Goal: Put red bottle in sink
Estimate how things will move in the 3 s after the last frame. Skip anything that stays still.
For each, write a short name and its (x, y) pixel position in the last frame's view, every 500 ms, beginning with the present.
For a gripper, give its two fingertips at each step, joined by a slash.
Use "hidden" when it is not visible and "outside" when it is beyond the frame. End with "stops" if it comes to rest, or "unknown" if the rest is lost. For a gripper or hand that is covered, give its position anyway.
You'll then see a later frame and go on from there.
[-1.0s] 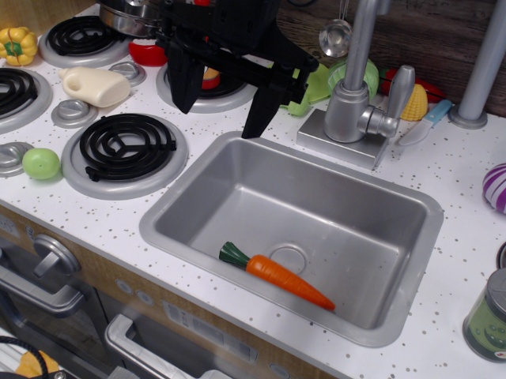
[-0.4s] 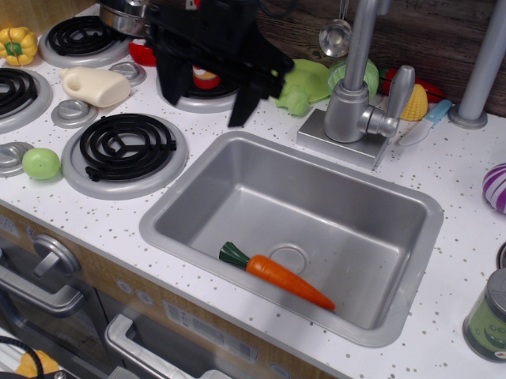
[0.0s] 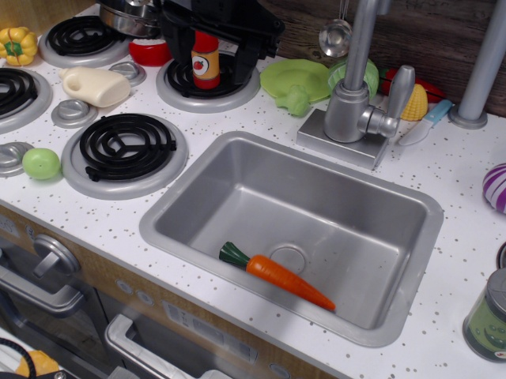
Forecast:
red bottle with orange label: (206, 54) (206, 54) (206, 54) (206, 53) (210, 45) (218, 81) (234, 133)
black robot gripper: (183, 64)/(240, 84) (191, 41)/(238, 61) (178, 47)/(222, 65) (183, 49)/(222, 66) (195, 39)/(226, 54) (201, 73)/(236, 87) (214, 125)/(255, 137)

